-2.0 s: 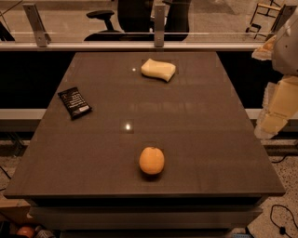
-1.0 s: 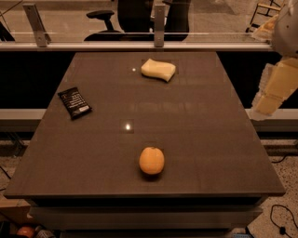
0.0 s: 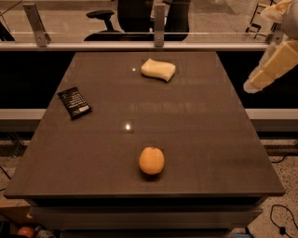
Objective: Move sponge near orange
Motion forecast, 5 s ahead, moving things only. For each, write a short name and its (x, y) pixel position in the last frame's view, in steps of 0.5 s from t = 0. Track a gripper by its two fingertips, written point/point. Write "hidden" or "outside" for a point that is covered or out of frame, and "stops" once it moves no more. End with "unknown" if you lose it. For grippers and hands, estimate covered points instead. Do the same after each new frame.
robot gripper: (249, 89)/(263, 14) (245, 79)/(263, 15) (238, 75)/(256, 21) (230, 79)/(249, 30) (221, 83)/(244, 38) (217, 84)/(239, 43) (212, 85)/(232, 46) (212, 85)/(231, 47) (206, 85)/(225, 48) (199, 84)/(218, 48) (192, 83)/(210, 47)

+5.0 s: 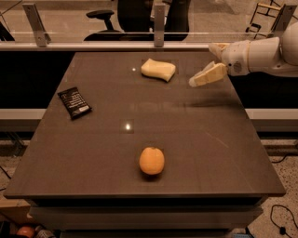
robot gripper: (192, 83)/(210, 47) (186, 82)/(205, 47) (180, 82)/(198, 48) (174, 83)/(191, 50) (170, 85)/(183, 53) (166, 87)/(180, 55) (162, 89)/(179, 56) (158, 88)/(177, 56) (158, 83)/(173, 56) (158, 77)/(169, 58) (162, 74)/(169, 60)

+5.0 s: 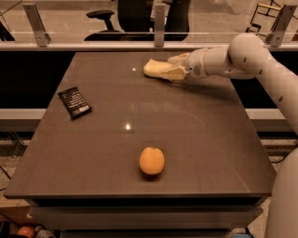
yellow sponge: (161, 70) (164, 71) (168, 68) (172, 60) (178, 50) (186, 43) (196, 40) (205, 44) (211, 52) (216, 62) (219, 74)
robot gripper: (162, 74)/(169, 60) (166, 75)/(172, 62) (169, 72)/(175, 59) (174, 64)/(180, 51) (180, 55)/(186, 40) (188, 49)/(195, 32) (198, 46)/(204, 28) (207, 51)/(214, 32) (213, 59)/(221, 40) (218, 70)/(226, 50) (221, 83)/(230, 62)

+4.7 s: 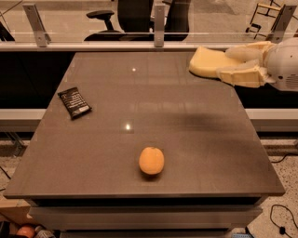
yellow sponge: (217, 65) (220, 78) (220, 93) (218, 107) (212, 120) (206, 132) (200, 141) (192, 141) (184, 138) (183, 139) (182, 140)
robot gripper: (219, 74)/(227, 53) (222, 87)/(231, 67) (223, 102)/(231, 81) (221, 117)/(229, 95) (215, 130)/(223, 109) (209, 143)/(216, 121) (203, 153)/(210, 131) (195, 152)/(201, 131) (187, 148)/(193, 126) (187, 149)/(193, 126) (184, 152)/(193, 123)

